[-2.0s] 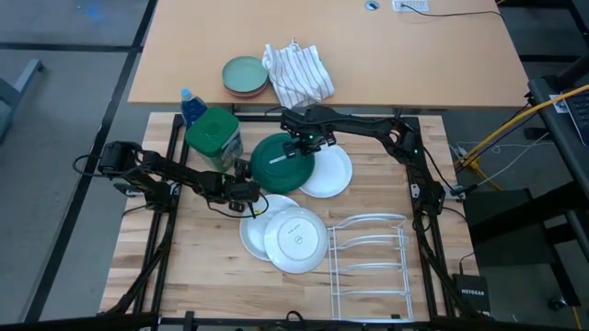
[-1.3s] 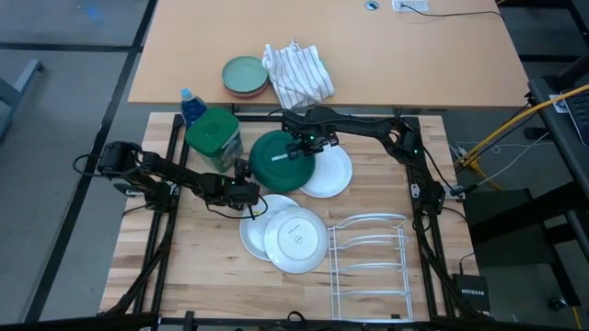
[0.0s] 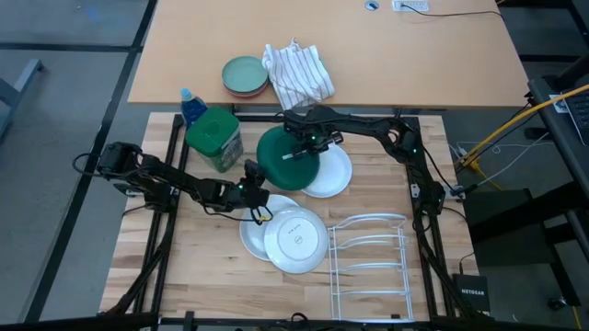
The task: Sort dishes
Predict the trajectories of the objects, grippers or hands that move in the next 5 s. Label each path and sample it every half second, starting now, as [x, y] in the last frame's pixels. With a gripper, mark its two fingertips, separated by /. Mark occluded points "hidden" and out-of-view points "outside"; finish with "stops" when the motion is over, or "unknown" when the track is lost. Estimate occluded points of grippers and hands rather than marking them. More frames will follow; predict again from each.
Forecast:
robot's left gripper: [267, 169]/[266, 175] [267, 168]/[266, 173] [268, 168]/[266, 173] [268, 168]/[266, 173] [268, 166]/[265, 171] [269, 164]/[264, 172] [267, 159]/[263, 166] [266, 158]/[264, 164] [272, 156]/[271, 162] [278, 155]/[278, 161] [279, 157]/[279, 160]

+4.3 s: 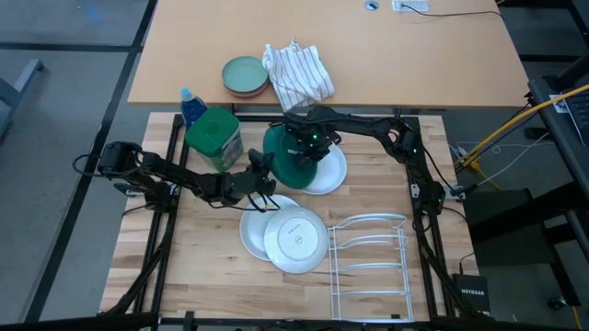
dark green plate: [290, 157] [287, 166] [287, 163] [288, 159] [293, 153] [298, 153] [306, 182] [324, 205] [345, 211] [369, 222] [369, 222]
robot's left gripper: [276, 153]/[275, 159] [279, 155]/[279, 161] [278, 157]/[278, 158] [273, 146]/[273, 147] [266, 141]/[267, 142] [266, 152]/[268, 153] [269, 182]/[271, 183] [301, 199]/[302, 201] [321, 206]/[322, 207] [340, 210]/[341, 213] [342, 213]/[343, 215]
robot's right gripper: [315, 164]/[316, 164] [315, 165]/[315, 165] [315, 160]/[315, 160] [304, 132]/[304, 132] [323, 106]/[324, 106] [358, 102]/[359, 102] [378, 98]/[379, 97] [383, 96]/[384, 96] [381, 97]/[382, 97] [380, 98]/[381, 98] [373, 109]/[373, 109]

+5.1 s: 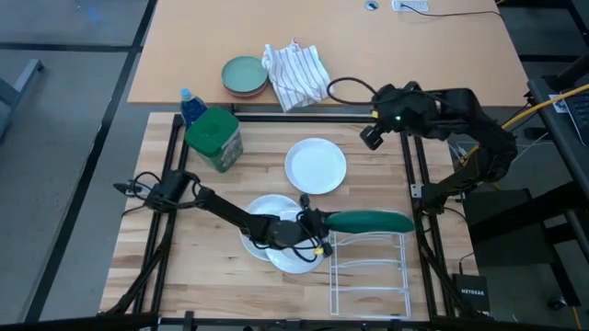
robot's left gripper: [341, 211]/[342, 214] [345, 216]/[347, 220] [346, 214]/[350, 225] [349, 210]/[353, 223] [326, 187]/[330, 200] [294, 155]/[301, 162] [284, 144]/[292, 147] [285, 157]/[293, 160] [289, 158]/[296, 161] [291, 159]/[294, 161] [296, 156]/[296, 156]
robot's right gripper: [372, 111]/[372, 111] [368, 114]/[368, 113] [367, 113]/[368, 113] [367, 113]/[368, 113] [370, 115]/[371, 115] [370, 117]/[370, 116] [373, 102]/[374, 102] [363, 114]/[363, 113] [369, 125]/[369, 125] stops

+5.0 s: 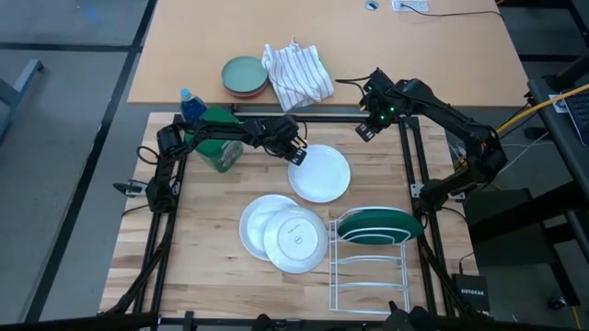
white plate: [319, 173] [318, 173] [317, 173] [316, 174] [315, 175] [315, 175] [317, 176] [321, 180] [322, 175] [319, 157] [315, 152]
robot's left gripper: [296, 156]/[296, 156] [295, 155]/[295, 155] [298, 151]/[298, 151] [295, 154]/[295, 154] [289, 161]/[292, 164] [286, 169]/[291, 172] [290, 173]/[292, 173] [299, 167]/[299, 167] [303, 160]/[303, 160] [301, 138]/[301, 138] [297, 127]/[297, 127]
robot's right gripper: [369, 128]/[369, 128] [354, 129]/[355, 128] [349, 121]/[349, 121] [347, 125]/[350, 121] [348, 125]/[351, 121] [348, 125]/[351, 121] [348, 125]/[351, 121] [348, 125]/[351, 121] [348, 125]/[351, 121] [349, 124]/[352, 120] [349, 121]/[352, 117]

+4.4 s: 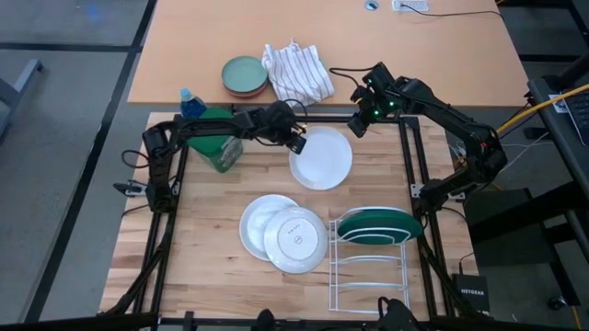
white plate: [320, 158] [316, 153] [311, 147] [309, 147] [308, 168] [308, 187] [308, 212] [317, 227] [331, 230] [344, 229] [353, 232]
robot's left gripper: [301, 142]/[301, 142] [299, 129]/[299, 129] [290, 121]/[290, 121] [289, 129]/[289, 129] [288, 149]/[288, 149] [286, 169]/[286, 169] [284, 192]/[284, 192] [292, 206]/[292, 206] [308, 209]/[308, 209] [320, 209]/[320, 209] [333, 214]/[333, 214]
robot's right gripper: [348, 125]/[352, 121] [349, 121]/[352, 117] [352, 110]/[356, 106] [358, 95]/[363, 90] [364, 102]/[368, 98] stops

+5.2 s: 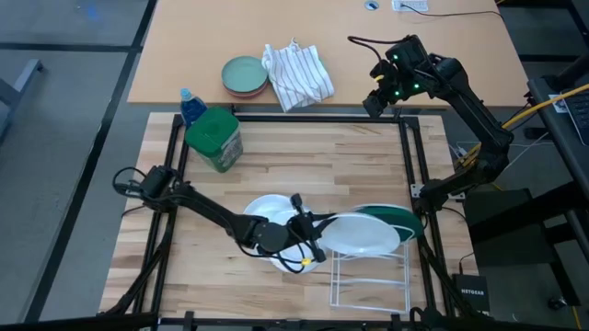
white plate: [357, 234] [361, 234] [364, 235] [368, 236] [373, 237] stops
robot's left gripper: [337, 213]/[337, 213] [347, 217]/[347, 217] [355, 221]/[355, 221] [355, 217]/[356, 221] [353, 222]/[354, 229] [328, 234]/[327, 242] [306, 243]/[304, 253] [277, 262]/[271, 272] [273, 272]/[267, 279] [275, 271]/[269, 277] [281, 264]/[275, 267]
robot's right gripper: [364, 102]/[369, 98] [364, 102]/[368, 97] [361, 102]/[366, 97] [356, 103]/[360, 98] [358, 100]/[363, 96] [359, 101]/[363, 97] [359, 113]/[364, 109] [342, 139]/[347, 134] [320, 165]/[325, 160] [310, 184]/[314, 177] [305, 185]/[308, 178]

